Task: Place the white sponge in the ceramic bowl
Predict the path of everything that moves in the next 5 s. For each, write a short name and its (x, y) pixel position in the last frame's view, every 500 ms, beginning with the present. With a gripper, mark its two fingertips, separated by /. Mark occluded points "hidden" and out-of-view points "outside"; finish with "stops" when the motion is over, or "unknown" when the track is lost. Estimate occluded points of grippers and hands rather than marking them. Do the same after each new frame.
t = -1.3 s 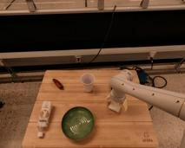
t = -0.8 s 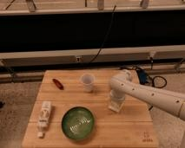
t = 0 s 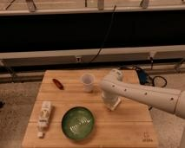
white sponge: (113, 103) (113, 103) (113, 103) (113, 103) (113, 103) (113, 103) (113, 103) (113, 103) (111, 104) (106, 106) (98, 109)
robot's right gripper: (109, 109)/(108, 108) (102, 111)/(101, 110) (109, 109)/(98, 105) (116, 107)/(98, 99) (118, 107)/(100, 99) (119, 108)/(103, 100) (115, 106)/(107, 103) (111, 104)/(110, 104) (109, 104)/(108, 104) (102, 107)/(101, 107) (95, 111)/(94, 111)

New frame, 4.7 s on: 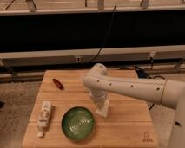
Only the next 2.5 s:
white sponge: (103, 108) (96, 110) (92, 112) (88, 113) (87, 113) (86, 112)
robot's right gripper: (100, 109)/(99, 109) (92, 114)/(91, 113) (90, 115)/(89, 115) (86, 116)/(85, 116) (87, 116)/(81, 117) (88, 116)/(77, 117)

